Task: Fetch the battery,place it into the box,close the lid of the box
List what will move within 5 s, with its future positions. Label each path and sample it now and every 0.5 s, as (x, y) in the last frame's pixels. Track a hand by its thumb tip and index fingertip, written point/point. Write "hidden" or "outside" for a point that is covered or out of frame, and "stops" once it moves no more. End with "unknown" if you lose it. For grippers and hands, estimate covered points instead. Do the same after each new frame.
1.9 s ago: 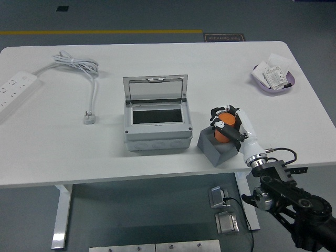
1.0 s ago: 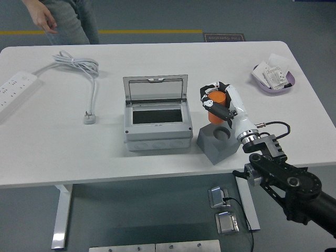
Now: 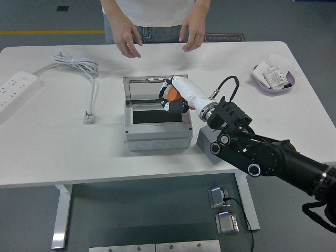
orange cylindrical battery: (180, 98) (168, 106) (161, 110) (162, 109) (163, 107) (160, 109) (156, 113) stops
black and white robot hand: (163, 106)/(160, 97) (152, 115)/(148, 107) (143, 119)/(141, 110) (143, 117)/(139, 105) (142, 112)/(137, 100) (141, 111)/(136, 95) (140, 116)/(140, 94) (144, 96)/(146, 72) (154, 85)/(157, 64) (159, 86)/(164, 66) (160, 100)/(163, 80)
human hand on the left: (141, 44)/(140, 57) (148, 76)/(147, 95) stops
human hand on the right: (181, 40)/(183, 49) (159, 75)/(163, 92) (158, 73)/(162, 91) (159, 71)/(162, 90) (159, 70)/(162, 90) (159, 69)/(163, 90) (159, 69)/(164, 91) (159, 70)/(164, 94) stops

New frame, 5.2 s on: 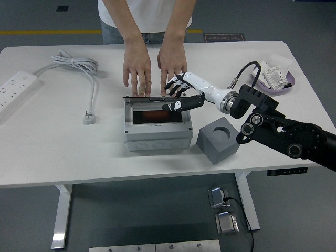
transparent box lid: (156, 100) (160, 127) stops
black and white robot hand: (162, 107)/(164, 88) (164, 117)/(165, 99) (181, 108)/(183, 92) (205, 101)/(210, 85) (232, 99)/(234, 84) (250, 118)/(237, 104) (235, 133)/(219, 120) (213, 132)/(195, 123) (191, 130)/(172, 126) (179, 128)/(159, 125) (168, 126)/(148, 123)
human hand on the left: (149, 76)/(148, 96) (149, 76)/(148, 97) (113, 42)/(113, 52) (68, 36)/(67, 46) outside outside outside outside outside outside outside

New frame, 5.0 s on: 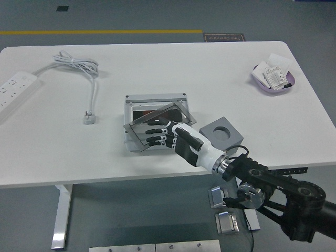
orange cylindrical battery: (155, 113) (155, 113) (155, 113) (155, 113) (155, 113) (155, 113) (155, 113) (155, 113) hidden (153, 113) (181, 118)
transparent box lid: (160, 127) (160, 124) (160, 123) (160, 123) (160, 123) (160, 123) (160, 123) (128, 73) (92, 7) (103, 2) (106, 3)
light grey box cover frame: (158, 117) (158, 117) (158, 117) (158, 117) (158, 117) (158, 117) (158, 117) (156, 110) (140, 76) (118, 40) (121, 41)
black and white robot hand: (168, 126)/(148, 123) (167, 118)/(147, 116) (174, 117)/(154, 114) (180, 118)/(160, 114) (196, 111)/(177, 108) (255, 99)/(238, 94) (301, 76)/(289, 67) (298, 79)/(285, 69) (294, 80)/(282, 69) (294, 81)/(282, 70) (296, 82)/(284, 71)
human hand on the left: outside outside outside outside outside (29, 17)/(26, 26) (121, 94)/(114, 127) (116, 77)/(114, 88) (93, 29)/(85, 38) (104, 23)/(93, 27) (108, 25)/(98, 28)
human hand on the right: outside outside outside outside outside outside (172, 78)/(189, 88) (166, 95)/(174, 107) (151, 73)/(147, 84) (147, 72)/(149, 87) (178, 113)/(185, 127)

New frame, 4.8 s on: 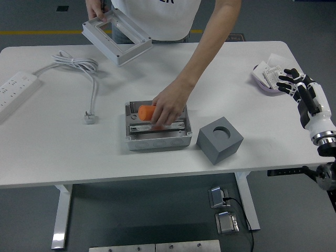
orange cylindrical battery: (151, 113) (225, 127) stops
transparent box lid: (104, 2) (108, 4) (121, 48) (131, 71) (147, 78) (156, 84) (155, 88) stops
light grey box cover frame: (117, 37) (128, 48) (156, 106) (158, 115) stops
black and white robot hand: (296, 81)/(284, 70) (295, 83)/(283, 73) (297, 84)/(284, 74) (293, 85)/(281, 75) (294, 87)/(283, 74) (282, 93)/(277, 76) (257, 101)/(261, 80) (241, 107)/(248, 83) (231, 109)/(239, 85) (227, 107)/(235, 85) (222, 109)/(227, 89)
human hand on the left: (104, 20)/(95, 23) (113, 33)/(102, 36) (134, 97)/(124, 103) (129, 111)/(122, 121) (133, 87)/(130, 100) (133, 76)/(135, 88) (120, 74)/(122, 83) (74, 48)/(69, 56) outside outside outside
human hand on the right: (153, 105)/(153, 122) (214, 125)/(233, 133) (171, 82)/(193, 103) (170, 91)/(190, 108) (177, 78)/(179, 90) (180, 73)/(173, 83) (176, 78)/(171, 88) (173, 85)/(176, 93) (166, 65)/(173, 68) (71, 39)/(82, 40) outside

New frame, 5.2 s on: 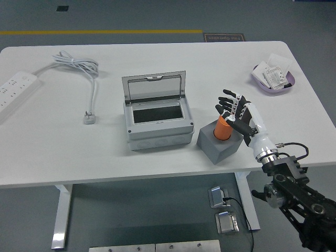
orange cylindrical battery: (225, 127) (225, 127) (224, 127) (222, 127) (223, 127) (223, 127) (223, 121) (209, 110) (184, 100) (174, 98) (168, 102)
black and white robot hand: (219, 110)/(223, 91) (215, 112)/(218, 93) (210, 117)/(214, 98) (208, 122)/(210, 102) (211, 124)/(211, 105) (210, 123)/(210, 109) (210, 116)/(209, 104) (194, 106)/(192, 95) (167, 100)/(162, 91) (159, 106)/(153, 97) (154, 110)/(149, 101)

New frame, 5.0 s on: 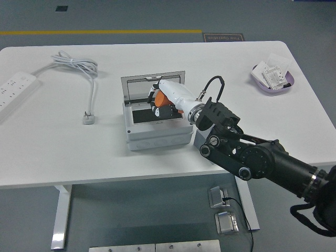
orange cylindrical battery: (168, 102) (167, 100) (166, 100) (162, 112) hidden hidden hidden hidden hidden hidden hidden
transparent box lid: (153, 87) (153, 87) (153, 87) (153, 87) (153, 87) (153, 87) (154, 88) (154, 93) (157, 109) (158, 112) (158, 112)
black and white robot hand: (154, 110)/(149, 101) (153, 108)/(147, 99) (149, 105)/(144, 78) (145, 105)/(143, 81) (142, 95)/(143, 73) (146, 76)/(149, 58) (151, 73)/(155, 57) (149, 87)/(153, 71) (155, 105)/(155, 88) (177, 94)/(180, 77) (196, 89)/(201, 70)
human hand on the left: outside (17, 31)/(20, 38) (101, 48)/(102, 56) (124, 84)/(120, 100) (126, 94)/(123, 108) (126, 94)/(123, 108) (126, 95)/(123, 108) (126, 95)/(123, 108) (126, 95)/(122, 107) (99, 49)/(101, 67) outside
human hand on the right: outside (81, 14)/(84, 20) (187, 65)/(190, 70) (182, 80)/(189, 91) (182, 81)/(187, 95) (183, 84)/(186, 98) (183, 86)/(187, 98) (183, 86)/(187, 99) (182, 85)/(188, 97) (177, 75)/(188, 82) outside

